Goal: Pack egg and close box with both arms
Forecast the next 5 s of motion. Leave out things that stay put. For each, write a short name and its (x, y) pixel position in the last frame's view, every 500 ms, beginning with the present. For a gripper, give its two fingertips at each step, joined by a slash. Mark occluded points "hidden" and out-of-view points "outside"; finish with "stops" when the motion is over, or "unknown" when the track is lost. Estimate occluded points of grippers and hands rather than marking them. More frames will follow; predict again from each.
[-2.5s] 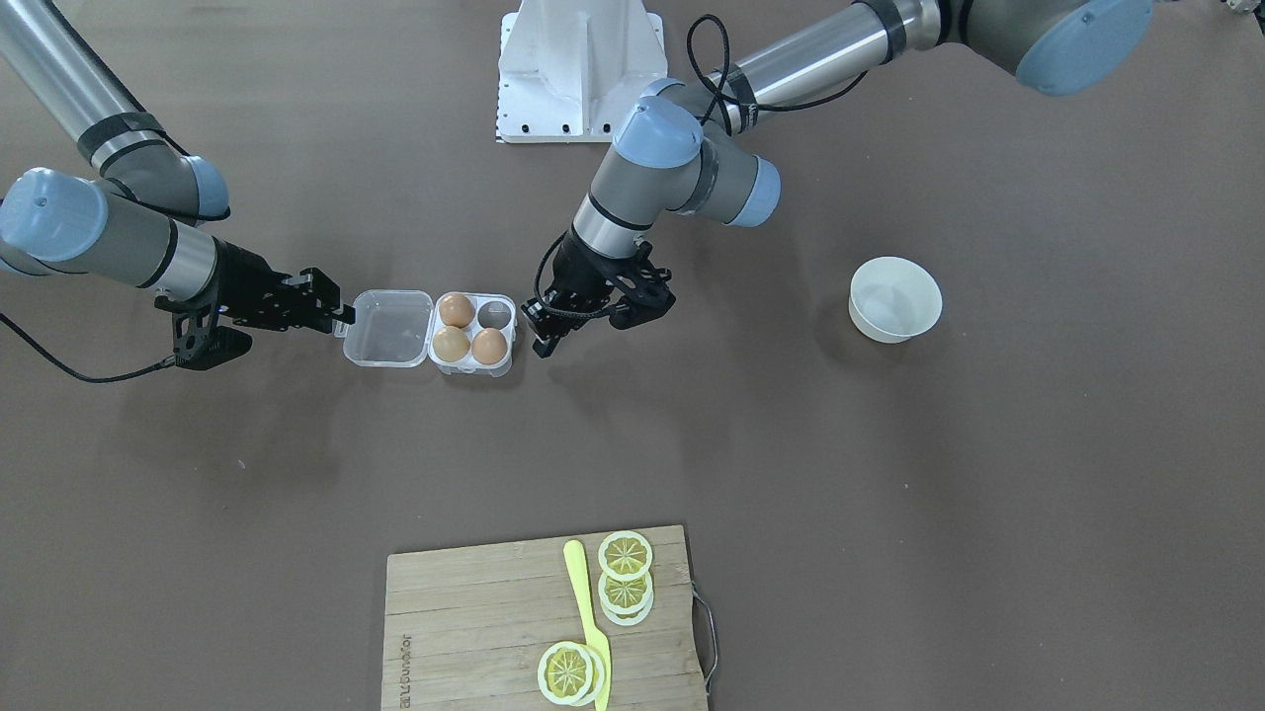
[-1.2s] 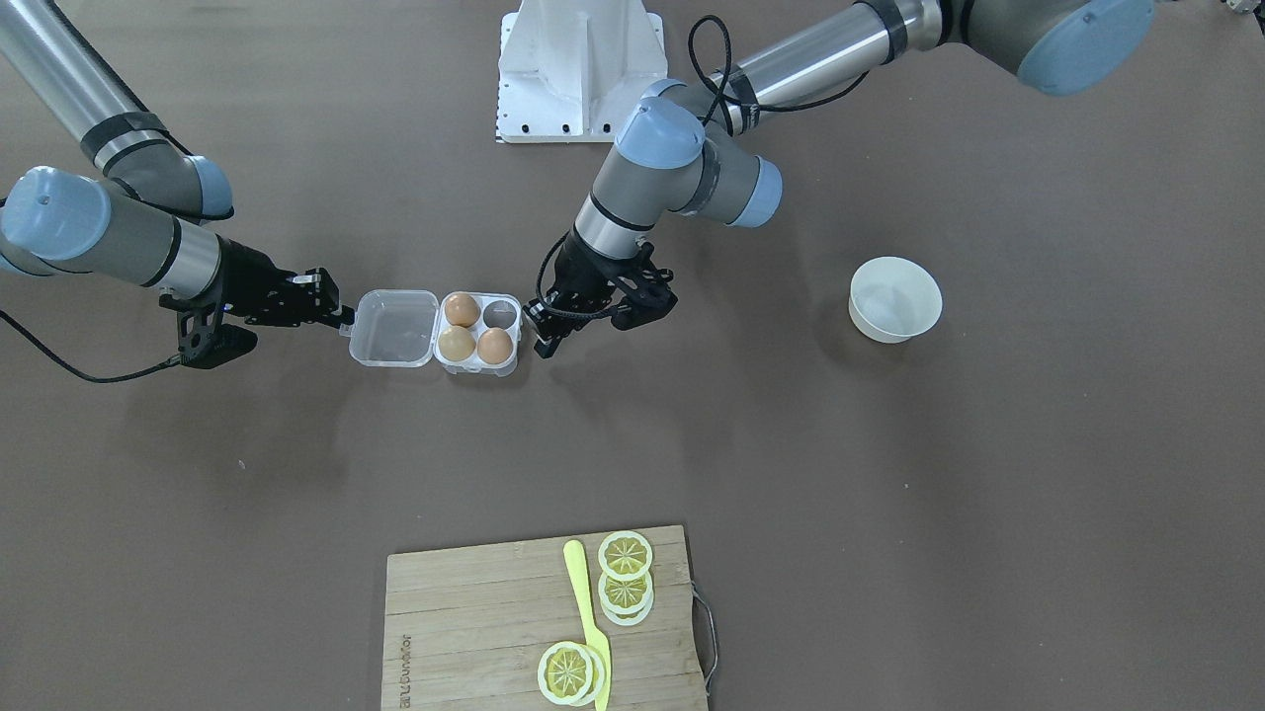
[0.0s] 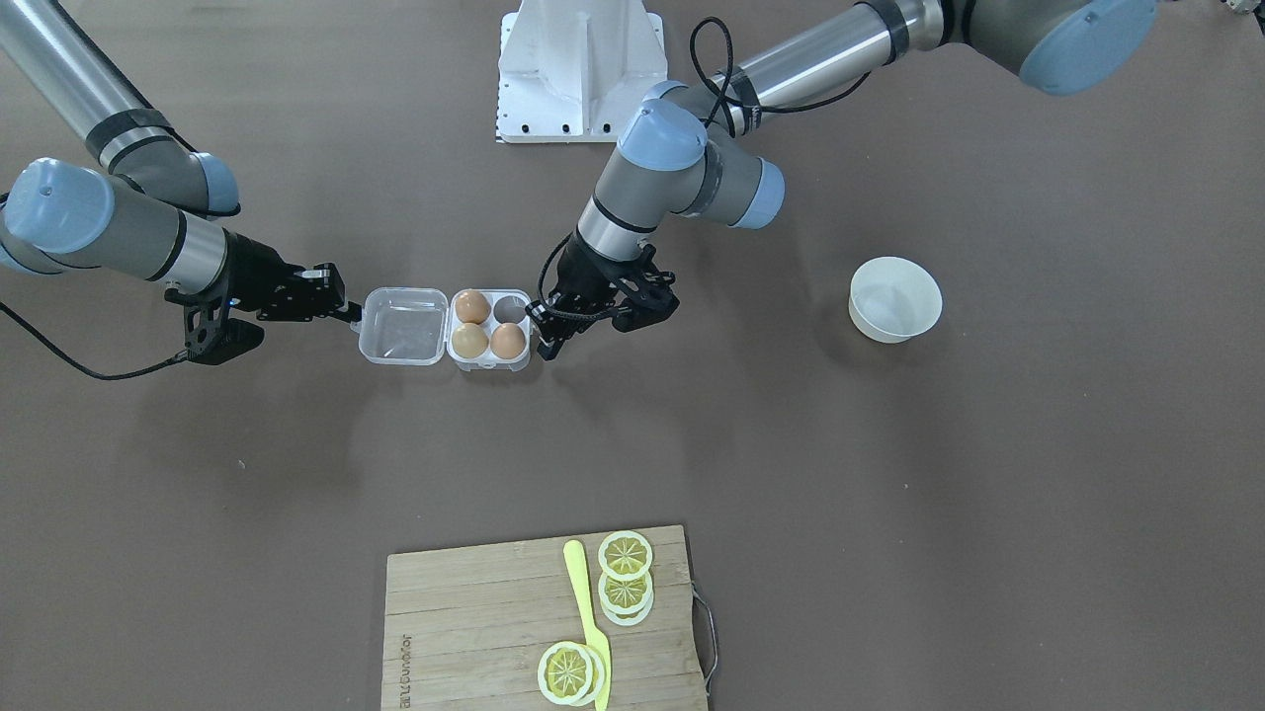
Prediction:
robot's left gripper: (544, 357)/(544, 357) (546, 359)/(546, 359) (570, 373)/(570, 373) (565, 370)/(565, 370) (555, 360)/(555, 360) (548, 353)/(548, 353) (542, 349)/(542, 349) stops
robot's right gripper: (360, 315)/(359, 316) (369, 312)/(368, 312) (367, 311)/(366, 311) (366, 309)/(366, 310) (367, 308)/(366, 309) (372, 307)/(371, 307) (377, 305)/(376, 305) (394, 296)/(393, 296) (403, 291)/(402, 291) (408, 286)/(407, 287) (426, 276)/(425, 276)

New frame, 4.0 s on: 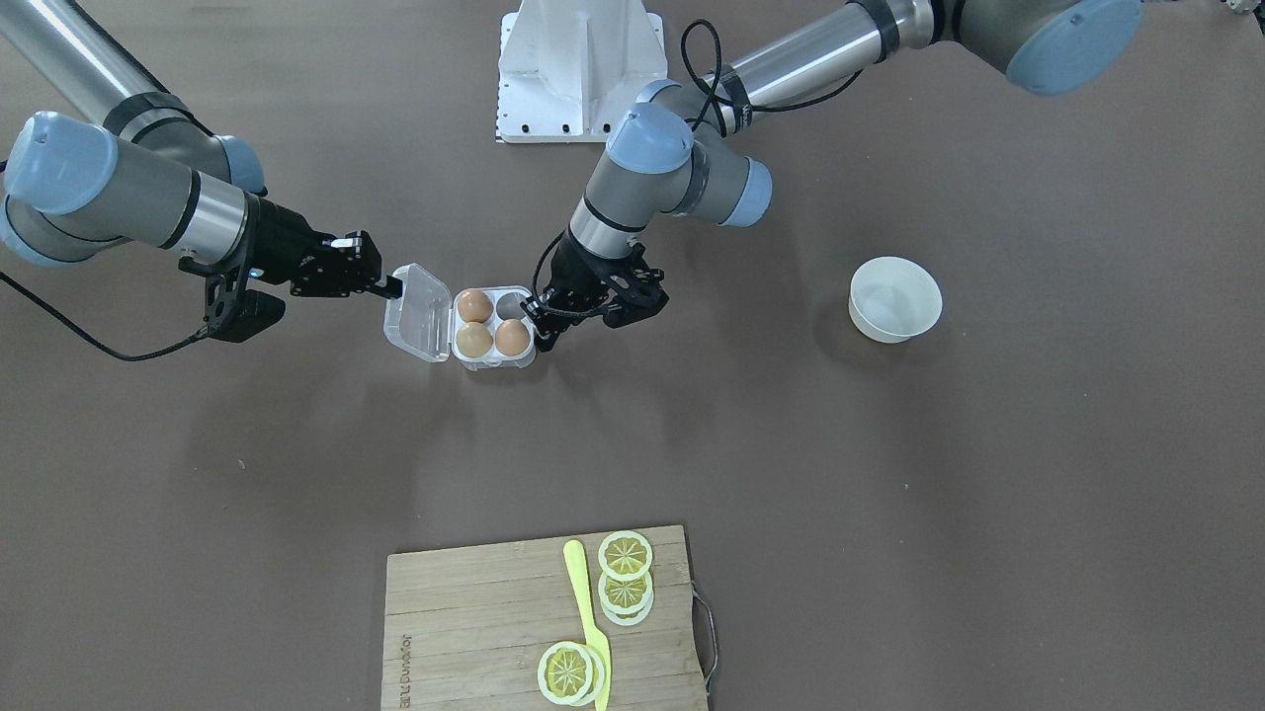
robot's right gripper: (403, 291)/(402, 291) (409, 286)/(408, 286) (427, 276)/(426, 276) (433, 274)/(432, 274) (433, 273)/(432, 273) (432, 272)/(431, 272) (443, 271)/(442, 272) (451, 269)/(450, 270) (463, 268)/(462, 269) (477, 266)/(474, 267) (487, 260)/(469, 271)

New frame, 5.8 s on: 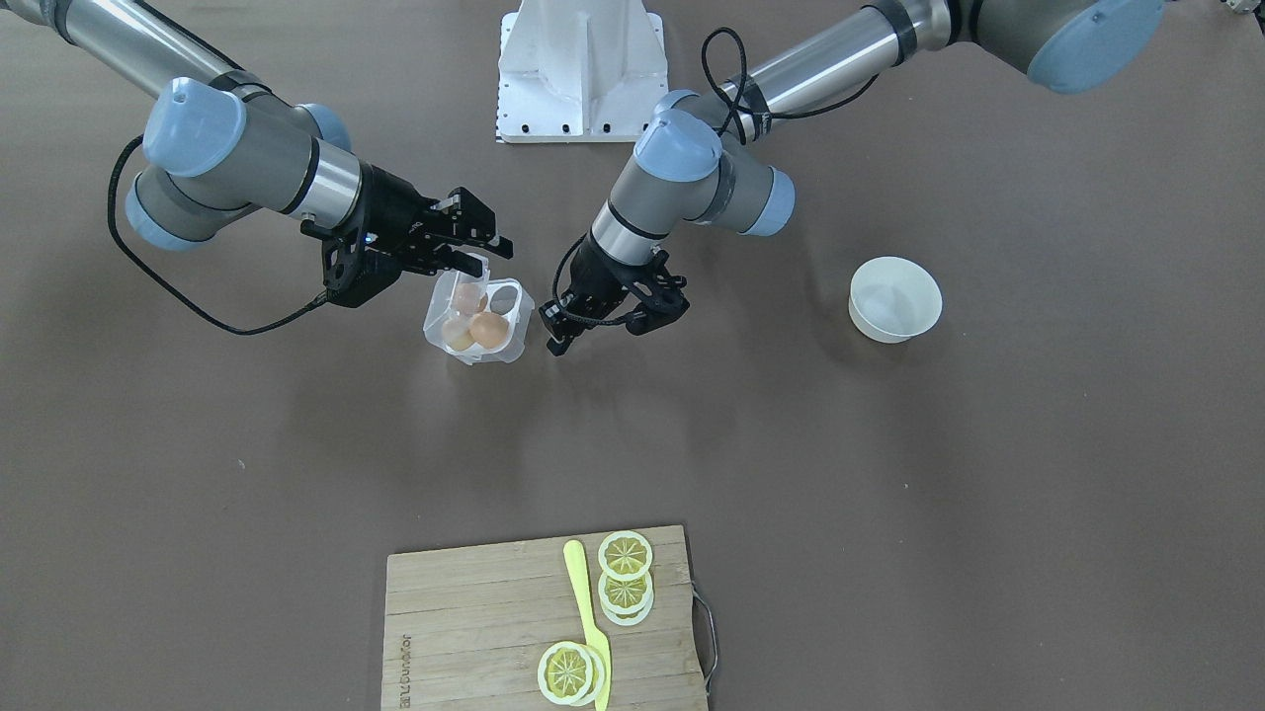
clear plastic egg box: (476, 316) (494, 316) (506, 316) stops
robot's left gripper: (554, 352)/(554, 352) (597, 349)/(597, 349) (664, 339)/(664, 339) (672, 340)/(672, 340) (683, 352)/(683, 352) (778, 379)/(748, 400) (947, 408)/(908, 428) (1160, 394)/(1112, 406) outside/(1251, 334) outside outside
robot's right gripper: (511, 255)/(483, 272) (539, 251)/(510, 268) (597, 232)/(564, 251) (629, 217)/(586, 242) (637, 205)/(585, 235) (616, 179)/(559, 210) (514, 216)/(453, 239) (317, 304)/(242, 320) (105, 324)/(10, 345) outside outside

